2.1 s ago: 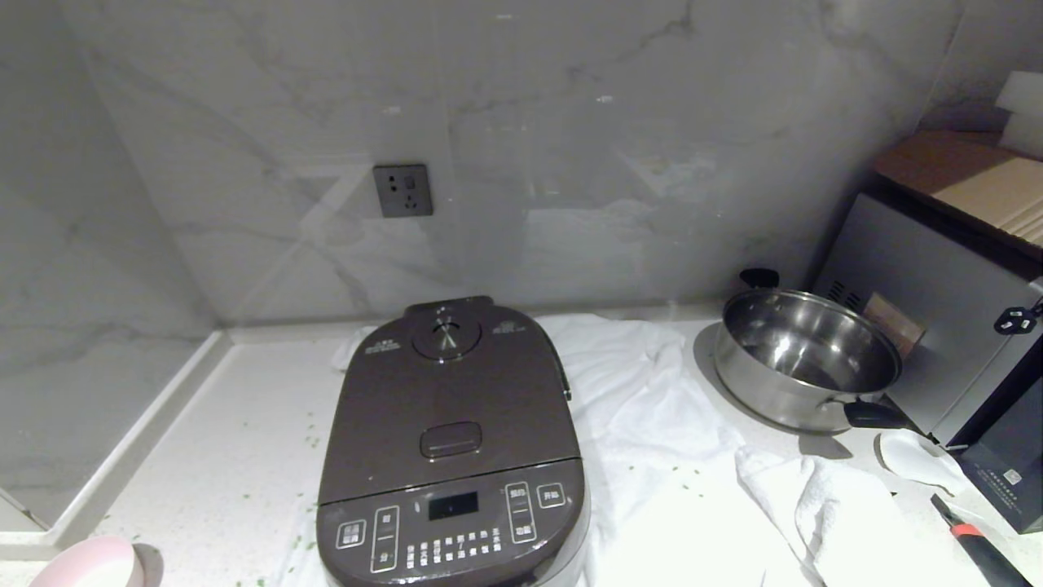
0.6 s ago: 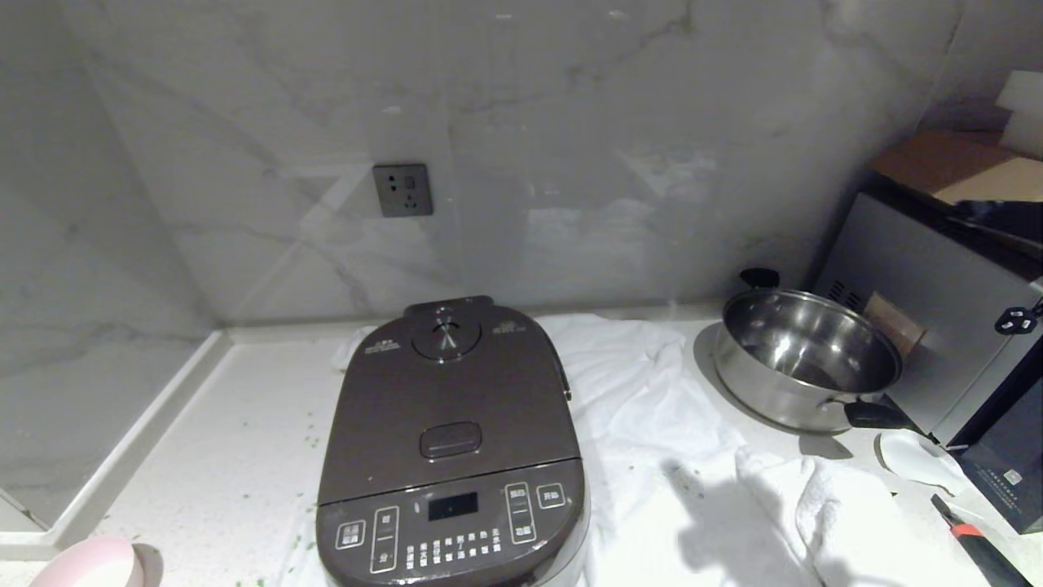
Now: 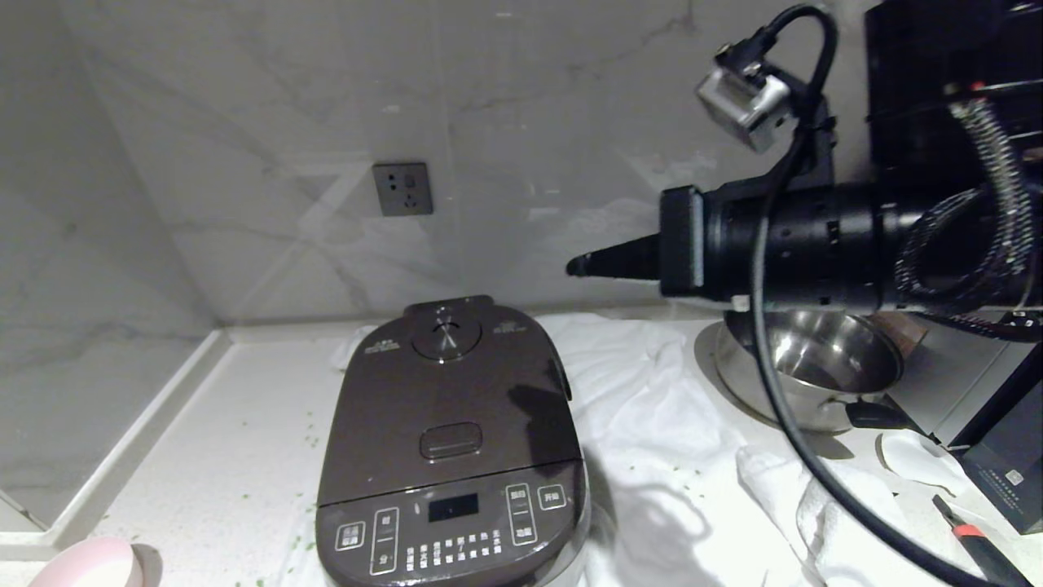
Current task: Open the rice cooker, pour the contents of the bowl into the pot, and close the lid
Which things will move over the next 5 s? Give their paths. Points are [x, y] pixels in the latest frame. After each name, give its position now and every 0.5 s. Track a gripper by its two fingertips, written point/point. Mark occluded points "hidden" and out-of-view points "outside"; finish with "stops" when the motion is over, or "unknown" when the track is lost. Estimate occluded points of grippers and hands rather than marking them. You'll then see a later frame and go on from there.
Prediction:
brown rice cooker lid: [450, 400] [450, 400] [450, 400] [450, 400] [450, 400] [450, 400] [450, 400] [450, 400] [450, 400] [446, 392] [432, 354]
robot's right gripper: [575, 266]/[576, 266] [467, 340]/[469, 340] [441, 395]/[442, 395] [439, 421]/[441, 421] [442, 432]/[443, 432] [443, 437]/[444, 437] [447, 448]/[449, 448] [447, 453]/[448, 453] [448, 459]/[449, 459] [446, 435]/[447, 435] [435, 352]/[437, 352]

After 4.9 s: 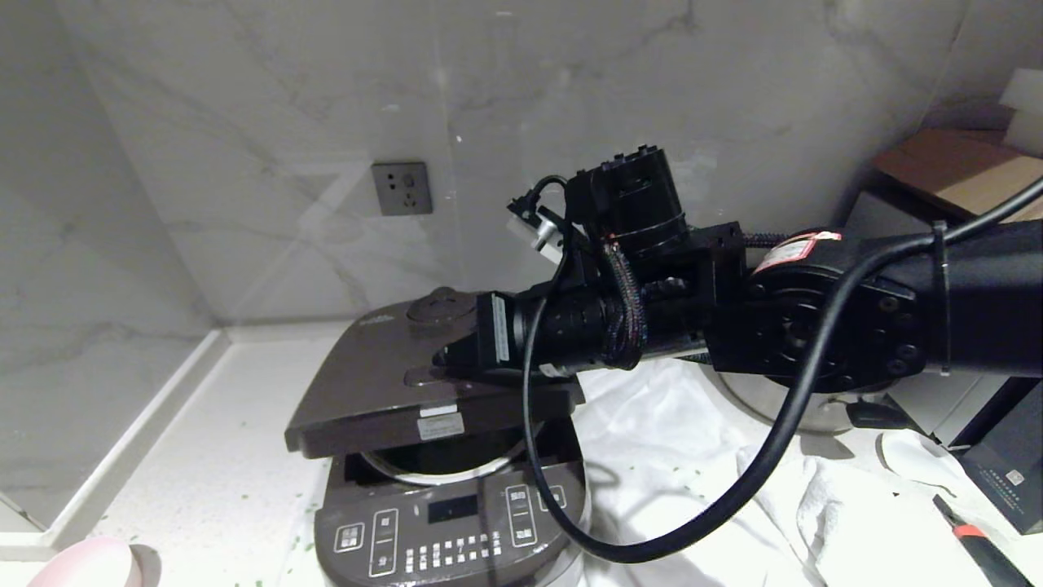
brown rice cooker lid: [435, 372] [416, 249] stops
robot's right gripper: [436, 362]/[437, 363] [446, 275]/[448, 275] [512, 177]/[514, 177] [731, 129]/[732, 130] [1037, 150]/[1038, 151] outside outside outside outside outside outside

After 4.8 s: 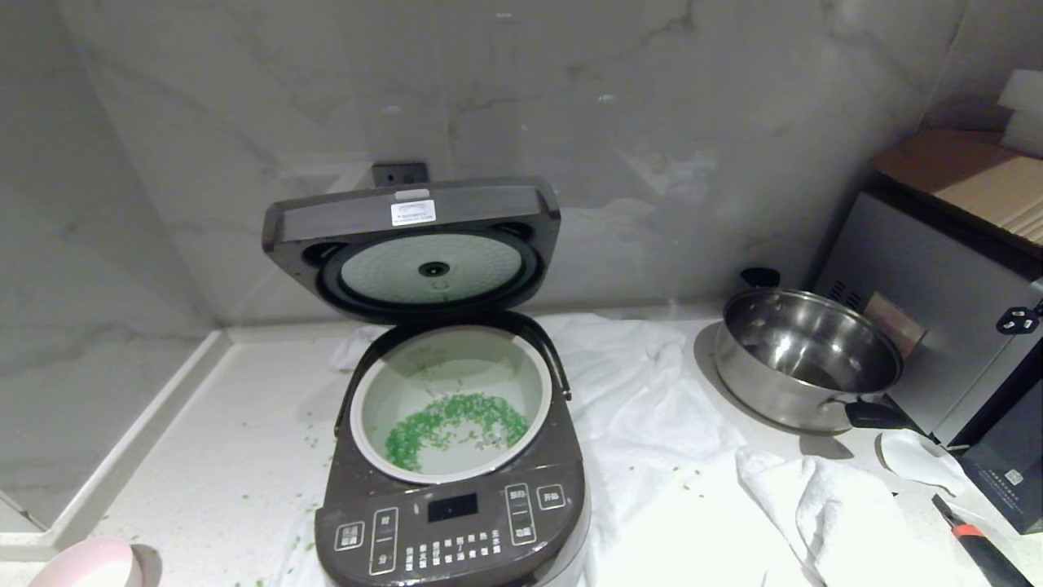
brown rice cooker lid: [416, 249] [421, 240] [433, 214] [436, 206] [437, 205] [502, 202] [714, 206] [926, 243] [981, 256] [1003, 278] [1003, 284]
pink bowl with green grains: [86, 576] [93, 565] [136, 508] [150, 490] [152, 488] [216, 458] [391, 404] [549, 387] [590, 385] [598, 408] [600, 414]

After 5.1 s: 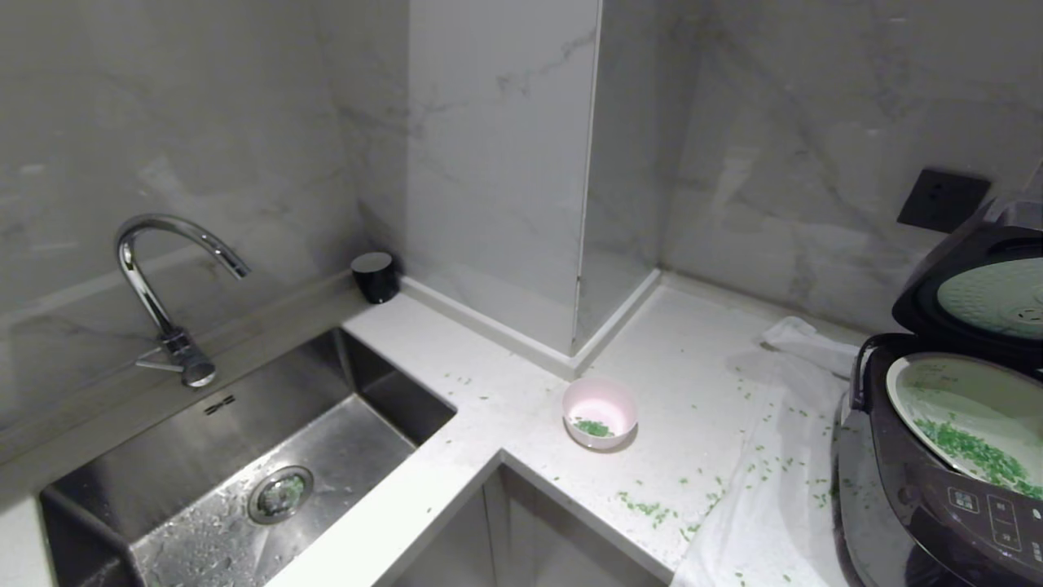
robot's right gripper: outside outside outside [919, 324]/[921, 324] [722, 391]/[723, 391] [659, 421]/[660, 421] [622, 420]/[623, 420] [606, 426]/[607, 426] [589, 419]/[590, 419] [581, 424]/[582, 424] [571, 414]/[573, 414]

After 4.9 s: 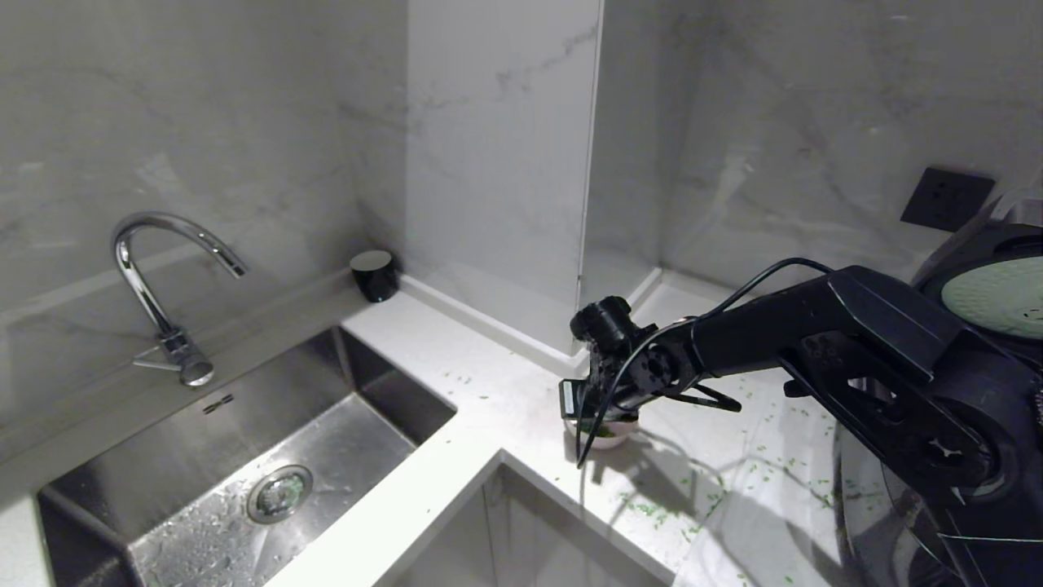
pink bowl with green grains: [600, 414] [592, 416] [582, 414] [580, 414] [578, 414] [578, 414] [573, 414] [559, 413] [550, 414] stops
robot's right gripper: [573, 416]/[574, 416] [559, 414]/[560, 414] [535, 402]/[536, 402] [549, 392]/[550, 392] [567, 409]/[568, 409] [558, 412]/[559, 412] [543, 411]/[544, 411] [526, 419]/[528, 419] [523, 410]/[524, 410] [549, 332]/[550, 332] [655, 307]/[657, 307]

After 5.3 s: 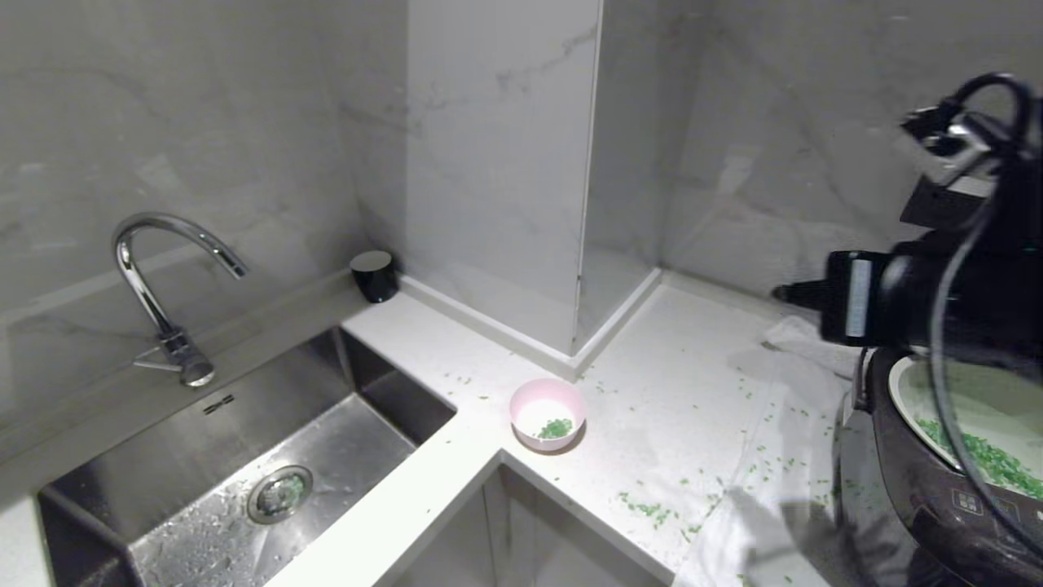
robot's left gripper: outside outside outside outside outside outside [21, 576]/[25, 576] [141, 433]/[144, 432] [169, 425]/[172, 424] [145, 405]/[173, 391] [119, 397]/[180, 368]
robot's right gripper: [778, 296]/[780, 296] outside outside outside outside stops

